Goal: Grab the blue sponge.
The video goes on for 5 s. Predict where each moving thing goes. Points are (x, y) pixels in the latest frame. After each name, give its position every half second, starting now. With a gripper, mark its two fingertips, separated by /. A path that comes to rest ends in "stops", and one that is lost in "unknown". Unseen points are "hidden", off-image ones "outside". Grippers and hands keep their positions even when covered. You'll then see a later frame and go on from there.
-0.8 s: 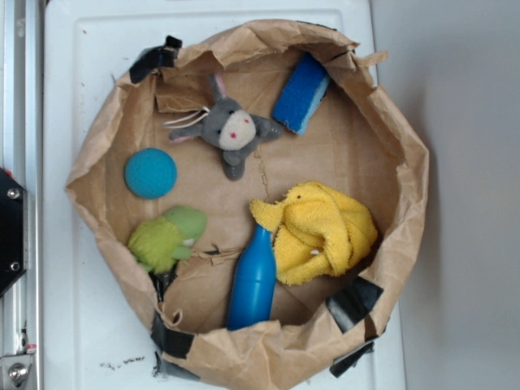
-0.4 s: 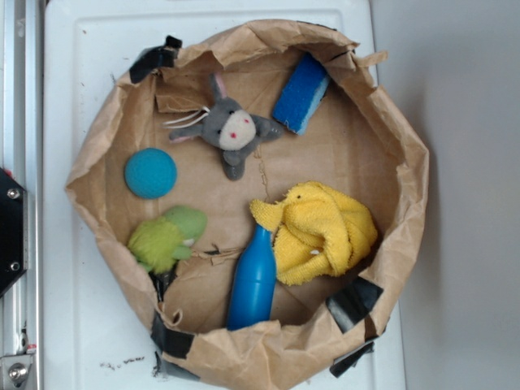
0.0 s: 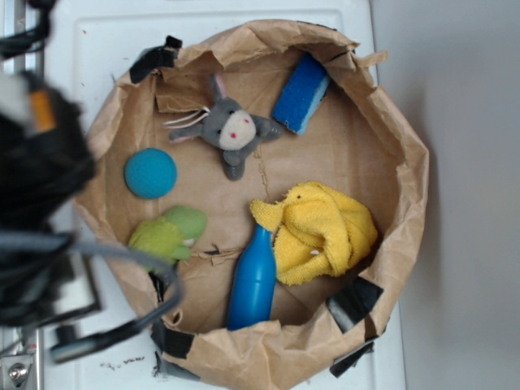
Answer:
blue sponge: (301, 93) hidden hidden hidden hidden (301, 93) hidden hidden hidden (297, 107) (297, 107)
teal ball: (150, 173) (150, 173) (150, 173) (150, 173) (150, 173) (150, 173) (150, 173) (150, 173) (155, 173) (160, 172) (162, 172)
black robot gripper: (83, 291)/(69, 158) (206, 254)/(160, 132) (329, 218)/(251, 106) (309, 215)/(244, 115) (283, 193)/(232, 109) (277, 174)/(226, 97) (298, 168)/(245, 97) (311, 165)/(259, 97) (324, 161)/(271, 95) (334, 158)/(280, 92) (333, 159)/(280, 93)

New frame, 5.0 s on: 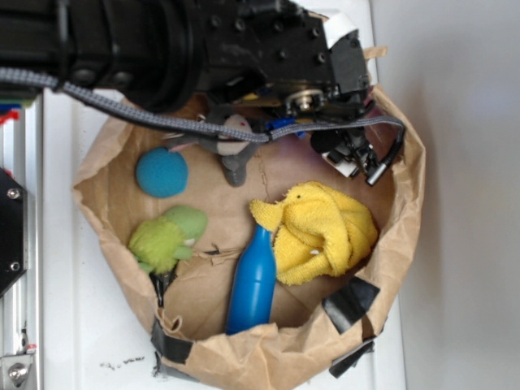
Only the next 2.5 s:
blue sponge: (297, 107) (295, 106) (296, 102) hidden (305, 127) (274, 136)
black robot gripper: (333, 159)/(280, 93) (310, 150)/(267, 87) (314, 142)/(273, 85) (326, 147)/(289, 97) (314, 157)/(284, 107) (274, 174)/(244, 112)

